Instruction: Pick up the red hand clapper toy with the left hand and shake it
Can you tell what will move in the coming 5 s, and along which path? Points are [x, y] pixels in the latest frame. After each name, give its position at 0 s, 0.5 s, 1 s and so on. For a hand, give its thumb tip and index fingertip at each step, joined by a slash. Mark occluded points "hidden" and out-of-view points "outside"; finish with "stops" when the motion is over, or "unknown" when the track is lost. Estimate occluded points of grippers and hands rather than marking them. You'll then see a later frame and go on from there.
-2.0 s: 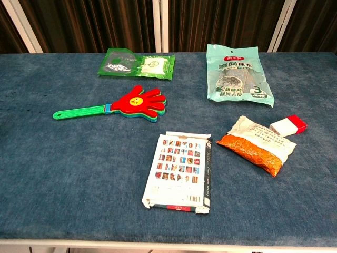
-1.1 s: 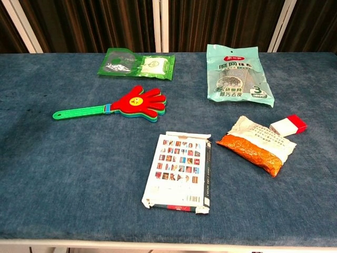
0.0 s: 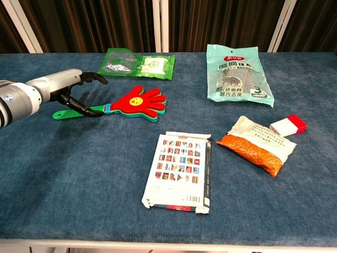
red hand clapper toy: [123, 106] [123, 106] [123, 105] [123, 105] [121, 104] [119, 96] [116, 91] [105, 73] [96, 54] [69, 24] [17, 5]
left robot hand: [103, 114]/[107, 83] [105, 119]/[110, 92] [103, 115]/[109, 94] [108, 115]/[115, 99] [110, 111]/[113, 100] [109, 102]/[111, 92] [106, 96]/[107, 84] [101, 94]/[107, 68] [94, 77]/[93, 56] [66, 55]/[72, 45] [35, 25]/[40, 13]

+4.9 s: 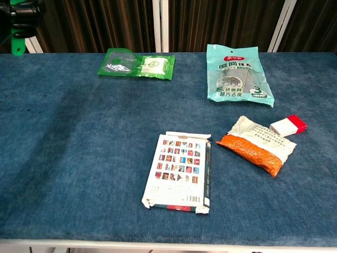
red hand clapper toy: [17, 5] [18, 2] [58, 44] [23, 8] [8, 8] [19, 11] [27, 11] [55, 44] [84, 69] [68, 34] [88, 80]
left robot hand: [35, 25]/[40, 13] [33, 24]/[39, 11] [47, 51]/[59, 33] [39, 23]/[45, 15] [27, 19]/[33, 13] [35, 23]/[42, 20] [42, 22]/[49, 20] [58, 51]/[68, 43] [71, 83]/[81, 68] [63, 61]/[64, 47] [81, 87]/[83, 66]

